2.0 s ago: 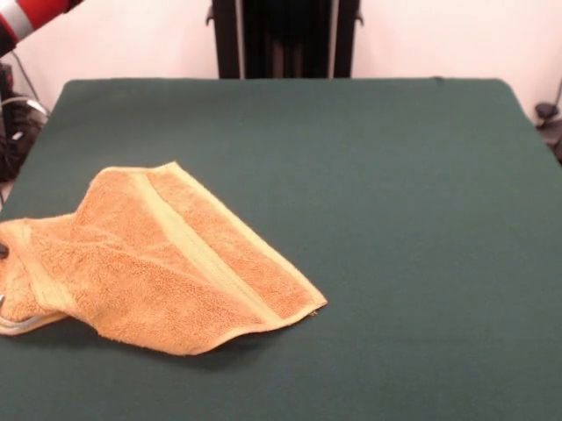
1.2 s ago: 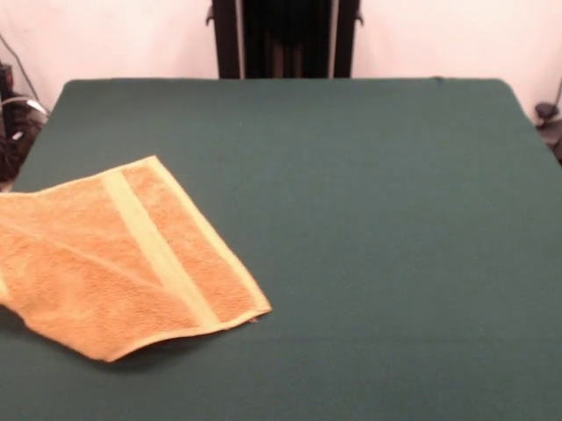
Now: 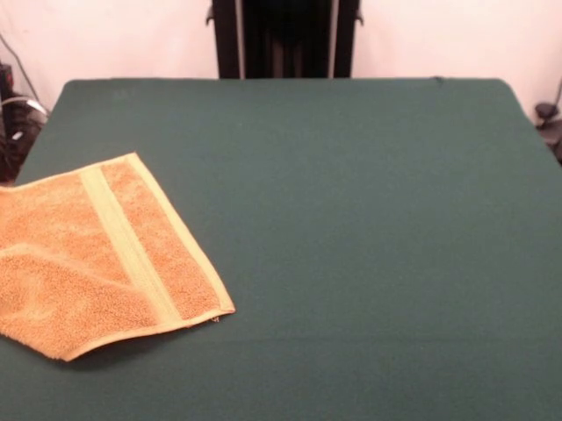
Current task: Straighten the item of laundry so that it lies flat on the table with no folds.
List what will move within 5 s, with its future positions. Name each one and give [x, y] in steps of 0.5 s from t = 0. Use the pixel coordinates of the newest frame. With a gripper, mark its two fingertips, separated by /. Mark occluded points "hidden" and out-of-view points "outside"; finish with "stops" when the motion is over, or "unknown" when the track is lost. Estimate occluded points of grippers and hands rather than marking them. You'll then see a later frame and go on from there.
gripper: outside outside outside outside [1, 206]/outside outside outside outside outside outside outside

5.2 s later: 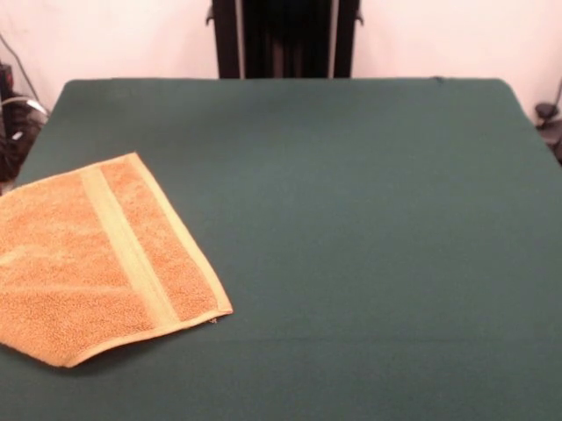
gripper: outside outside outside outside outside outside outside outside [48, 372]/[4, 357] [31, 266]/outside outside

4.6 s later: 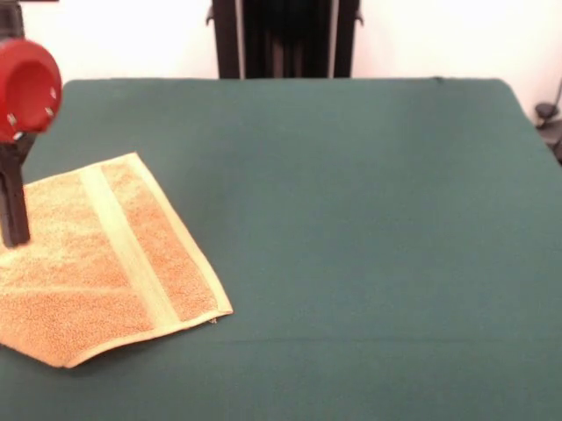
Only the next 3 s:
gripper: [18, 246]/outside outside [38, 197]/[8, 189] [138, 212]/[101, 206] [179, 245]/[135, 238] [115, 270]/[79, 260] [153, 294]/[118, 285]

